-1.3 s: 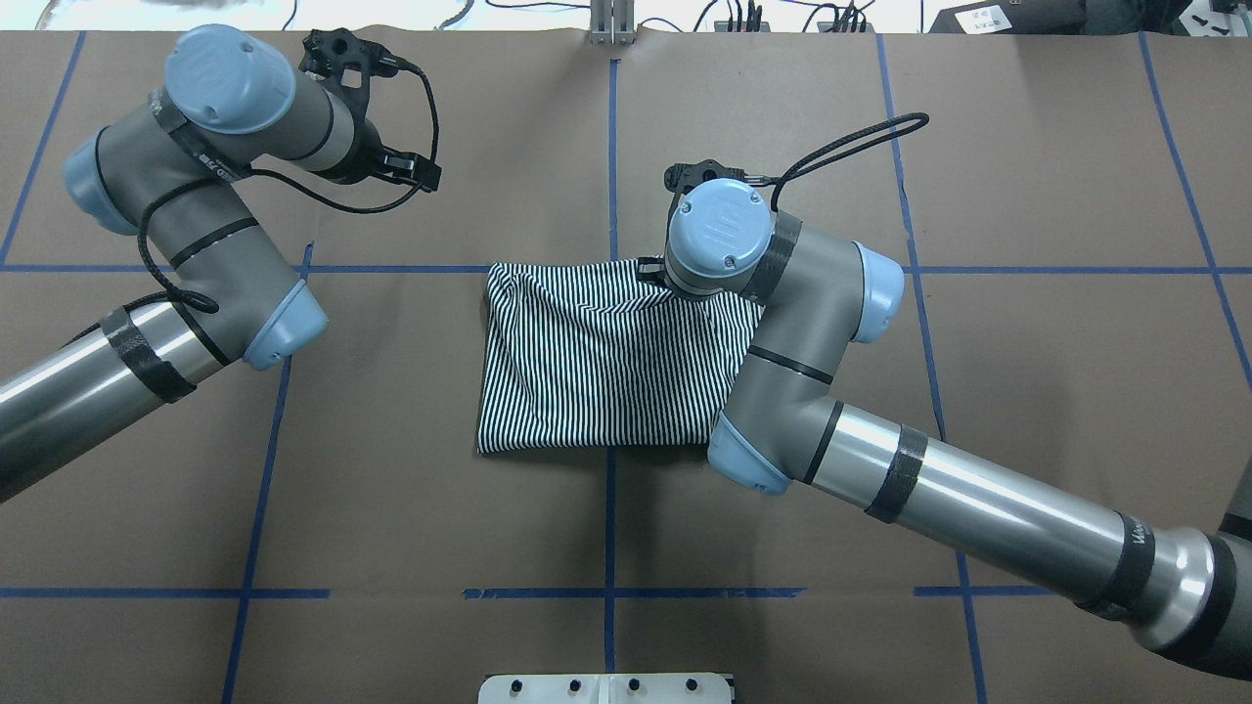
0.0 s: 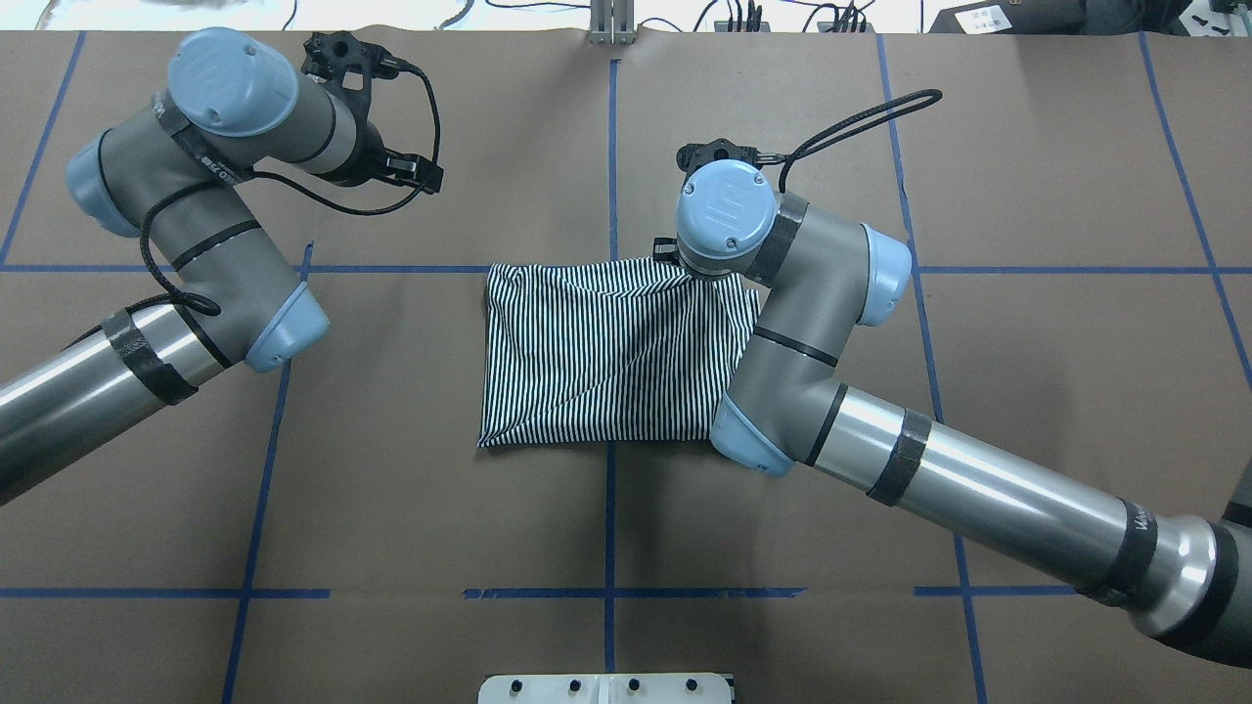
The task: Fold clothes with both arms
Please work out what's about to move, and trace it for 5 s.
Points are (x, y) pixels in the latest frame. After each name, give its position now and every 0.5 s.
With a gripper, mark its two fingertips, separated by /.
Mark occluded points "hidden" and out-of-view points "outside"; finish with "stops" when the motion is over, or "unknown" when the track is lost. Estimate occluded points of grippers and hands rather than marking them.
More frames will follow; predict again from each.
robot's left gripper: (364, 171)/(431, 186) (366, 167)/(433, 182) (276, 152)/(348, 176) (40, 135)/(112, 176) outside outside outside outside outside outside outside
robot's right gripper: (701, 263)/(704, 264) (692, 229)/(740, 231) (808, 191)/(891, 181) (1091, 214)/(1173, 192) outside outside outside outside outside stops

